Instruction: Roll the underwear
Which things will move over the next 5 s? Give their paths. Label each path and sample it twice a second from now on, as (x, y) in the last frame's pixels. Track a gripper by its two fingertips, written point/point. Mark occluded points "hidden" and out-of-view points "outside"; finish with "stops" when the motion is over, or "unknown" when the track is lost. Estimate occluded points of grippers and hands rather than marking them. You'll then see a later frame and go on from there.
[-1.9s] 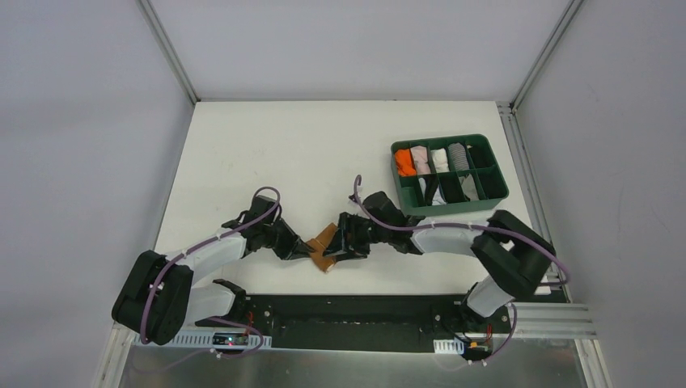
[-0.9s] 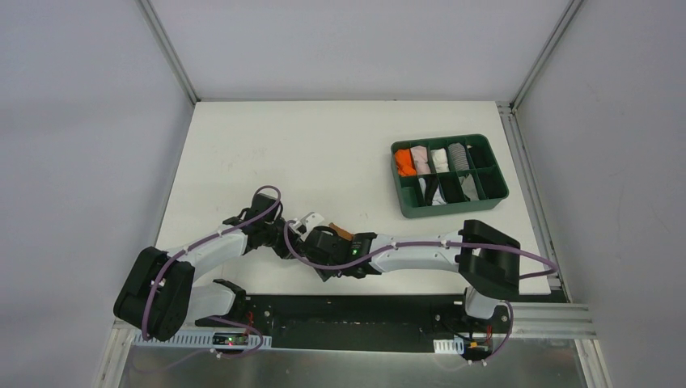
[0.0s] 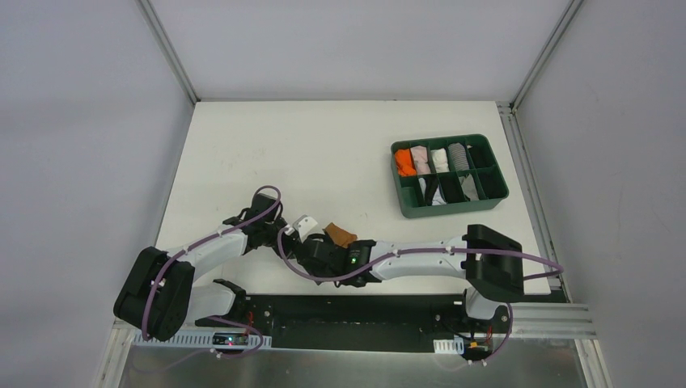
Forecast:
brown underwear: (331, 247) (329, 244) (324, 246) (318, 251) (320, 254) (320, 255) (323, 255) (324, 252) (318, 253) (314, 256) (313, 256)
robot's left gripper: (308, 252)/(309, 251) (308, 252)/(309, 250) (301, 254)/(308, 245) (295, 266)/(311, 245) (304, 257)/(305, 255) (306, 258)/(307, 255) (306, 258)/(308, 255) (306, 258)/(308, 256) (305, 257)/(307, 255) (291, 262)/(306, 245) (287, 264)/(306, 243)
robot's right gripper: (313, 268)/(325, 257) (315, 269)/(325, 259) (320, 260)/(320, 260) (313, 269)/(313, 269) (312, 269)/(315, 269) (314, 266)/(326, 259) (318, 266)/(330, 252) (310, 274)/(320, 259) (316, 263)/(317, 262) (308, 263)/(308, 263) (306, 263)/(307, 262)

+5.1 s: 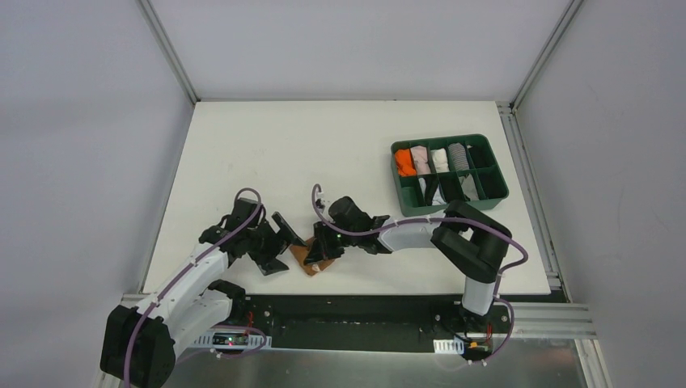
robot's left gripper: (287, 265)/(306, 244) (296, 265)/(308, 248) (305, 255)/(306, 253) (304, 256)/(306, 253) (303, 256)/(305, 254) (301, 255)/(303, 253) (293, 262)/(309, 241) (292, 262)/(309, 242) (291, 256)/(307, 238) stops
robot's right gripper: (307, 262)/(308, 262) (310, 262)/(311, 262) (313, 262)/(324, 261) (303, 280)/(315, 265) (304, 276)/(314, 260) (311, 263)/(311, 263) (313, 256)/(313, 256) stops

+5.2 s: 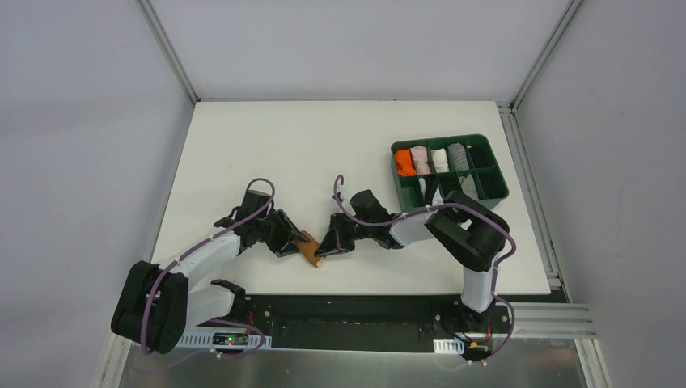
robot's right gripper: (316, 254)/(317, 254) (323, 251)/(336, 248) (308, 268)/(321, 250) (304, 263)/(315, 245) (308, 248)/(308, 248) (308, 248)/(308, 248) (308, 246)/(308, 246) (307, 248)/(307, 248) (309, 259)/(323, 246) (297, 262)/(311, 243) (302, 258)/(308, 249)

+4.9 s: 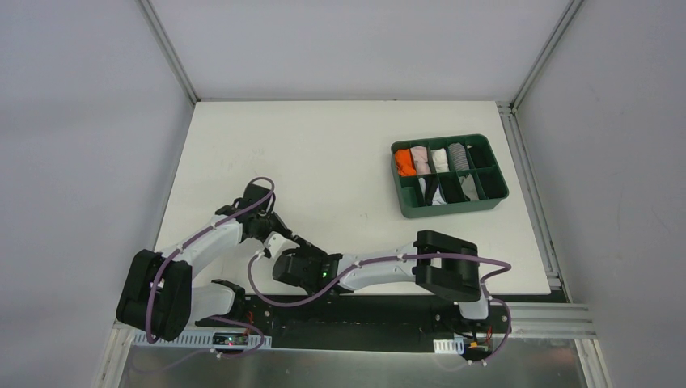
brown underwear: hidden hidden hidden (330, 230) (372, 196) hidden hidden hidden (413, 196) stops
robot's left gripper: (298, 250)/(301, 247) (297, 248)/(300, 244) (294, 246)/(307, 232) (292, 235)/(305, 220) stops
robot's right gripper: (301, 262)/(309, 249) (304, 252)/(306, 250) (317, 251)/(321, 248) (329, 244)/(333, 241) (375, 194)/(380, 192) (427, 169)/(432, 167) (416, 181)/(421, 178) (410, 193)/(414, 190) (410, 193)/(414, 191) (408, 194)/(415, 191) (405, 186)/(421, 181)

